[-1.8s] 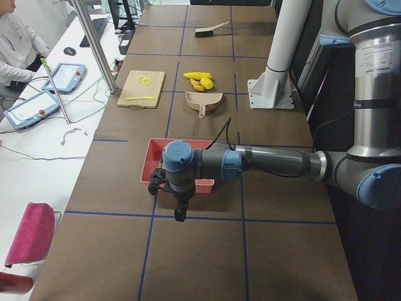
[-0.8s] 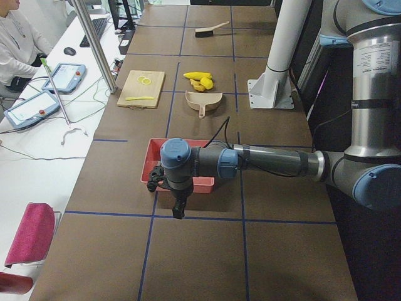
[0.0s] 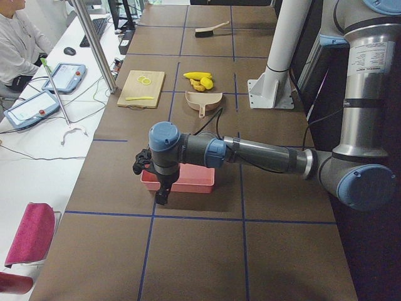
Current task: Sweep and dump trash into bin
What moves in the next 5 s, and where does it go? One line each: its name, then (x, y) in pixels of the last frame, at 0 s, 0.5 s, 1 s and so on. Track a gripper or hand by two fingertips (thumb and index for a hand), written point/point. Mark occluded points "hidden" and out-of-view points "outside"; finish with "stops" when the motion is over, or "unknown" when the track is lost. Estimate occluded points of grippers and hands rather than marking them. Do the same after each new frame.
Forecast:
robot's left gripper: (165, 202)/(174, 181) (159, 195)/(169, 176) (158, 195)/(169, 175) (158, 194)/(169, 175) (158, 193)/(169, 174) (156, 189)/(168, 170) (153, 150)/(170, 139) (162, 108)/(180, 102) (181, 95)/(198, 92) (196, 98)/(212, 97) (198, 104)/(213, 104)
robot's right gripper: (209, 5)/(207, 1) (208, 9)/(206, 4) (212, 18)/(211, 13) (215, 28)/(214, 23) (217, 32)/(216, 29) stops

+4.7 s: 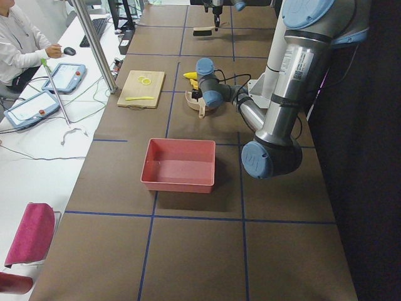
hand on the left: (60, 46)/(62, 50) (65, 48)/(69, 50) (70, 49)/(75, 50) stops
robot's left gripper: (198, 101)/(214, 101) (197, 105)/(212, 106) (196, 110)/(211, 110) (197, 114)/(211, 113) (200, 113)/(211, 112) (201, 110)/(212, 110) (204, 109)/(210, 109) (200, 109)/(205, 108) (200, 108)/(205, 108) (198, 106)/(203, 106) (197, 107)/(202, 107)

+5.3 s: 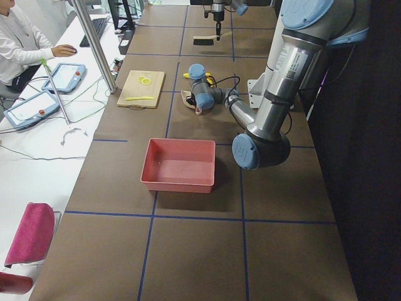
wooden hand brush: (207, 40) (206, 50) (206, 59) (206, 65) (206, 72) (206, 75) (206, 78) (206, 82) (206, 85) (207, 87) (207, 89)
yellow corn cob: (197, 76) (197, 76) (197, 76) (196, 77) (196, 78) (195, 81) (194, 83) (194, 85) (193, 88) (193, 89) (192, 91)
toy ginger root: hidden hidden hidden hidden (195, 86) (193, 88) (192, 90) (191, 91) (191, 93) stops
hand on the left: (71, 49)/(76, 50) (71, 49)/(76, 50) (71, 49)/(76, 50) (71, 49)/(76, 50) (71, 49)/(76, 50) (71, 49)/(76, 50) (57, 40)/(63, 39) (38, 27)/(44, 23) (18, 15)/(25, 8) (15, 12)/(21, 6) (19, 15)/(25, 11)
robot's right gripper: (218, 42)/(218, 41) (218, 52)/(219, 51) (218, 62)/(218, 60) (219, 70)/(219, 68) (217, 76)/(217, 74) (216, 78)/(217, 76) (216, 82)/(216, 80) (216, 85)/(217, 83) (216, 88)/(216, 87) (217, 91)/(217, 89) (217, 93)/(217, 92)

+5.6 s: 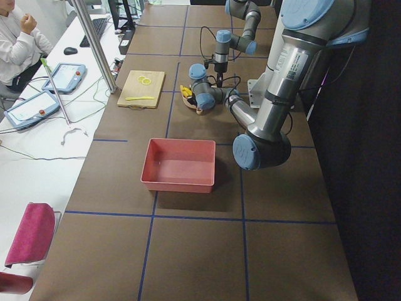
wooden hand brush: (208, 91) (209, 88) (210, 84) (209, 77) (207, 70) (204, 67) (202, 65) stops
beige dustpan: (200, 100) (200, 100) (200, 100) (200, 98) (198, 92) (193, 90) (186, 89) (177, 98) (167, 112) (158, 127) (153, 144)
yellow corn cob: (191, 92) (191, 92) (191, 92) (191, 90) (191, 84) (185, 81) (179, 79) (170, 87) (160, 102) (151, 116) (148, 131)
toy ginger root: (190, 96) (190, 96) (190, 96) (190, 94) (188, 88) (182, 86) (175, 85) (166, 94) (156, 109) (146, 124) (142, 140)
hand on the left: (24, 18)/(29, 16) (20, 13)/(23, 9) (15, 9)/(18, 3) (15, 9)/(18, 3) (14, 10)/(18, 5) outside outside outside outside outside outside
robot's left gripper: (197, 107)/(203, 107) (197, 107)/(203, 107) (198, 107)/(203, 107) (197, 106)/(203, 106) (197, 100)/(203, 99) (195, 93)/(200, 93) (189, 96)/(195, 95) (178, 103)/(184, 102) (170, 117)/(177, 115) (167, 138)/(174, 135) (162, 166)/(169, 163)
robot's right gripper: (218, 94)/(218, 92) (219, 91)/(219, 90) (221, 87)/(221, 85) (221, 81)/(220, 78) (218, 74)/(218, 71) (213, 69)/(213, 67) stops

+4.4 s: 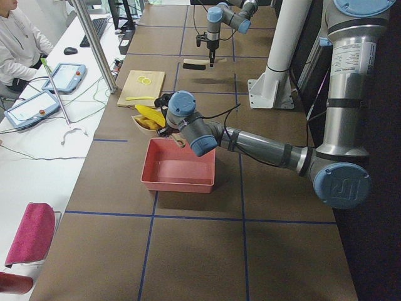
beige dustpan: (159, 125) (154, 142) (149, 158) (151, 170) (155, 177) (157, 179) (159, 180) (158, 180) (156, 180) (154, 179) (152, 177)
yellow corn cob: (152, 115) (148, 129) (145, 144) (151, 154) (157, 159) hidden hidden hidden hidden (175, 153) (174, 153)
yellow toy potato: hidden hidden hidden hidden hidden hidden (179, 180) (178, 178) (176, 176) (175, 174) (175, 171)
toy ginger root: (147, 122) (143, 138) (139, 154) (141, 164) (146, 168) (150, 168) (155, 167) (161, 165) (168, 163) stops
robot's left gripper: (168, 135)/(174, 133) (162, 163)/(170, 160) (158, 173)/(166, 171) (157, 179)/(165, 177) (157, 190)/(165, 191) (156, 192)/(164, 194) (153, 192)/(161, 195) (148, 185)/(156, 186) (148, 188)/(157, 189) (144, 185)/(152, 187) (141, 183)/(149, 185)

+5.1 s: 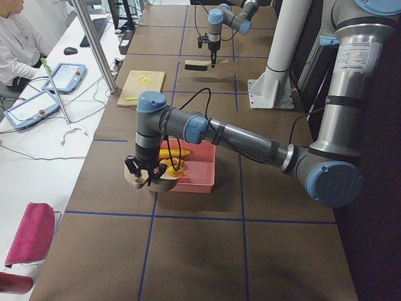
beige dustpan: (152, 177) (153, 165) (151, 146) (157, 130) (175, 118) (193, 107) (199, 103) (201, 103) stops
yellow toy potato: (175, 171) (163, 175) (159, 171) (160, 167) stops
robot's left gripper: (140, 183)/(149, 185) (145, 176)/(154, 178) (147, 158)/(156, 158) (153, 136)/(161, 135) (173, 115)/(179, 114) (193, 111)/(199, 110) (202, 110)/(207, 110) (201, 110)/(206, 110) (199, 109)/(209, 109) (192, 105)/(206, 104) (175, 105)/(191, 103)

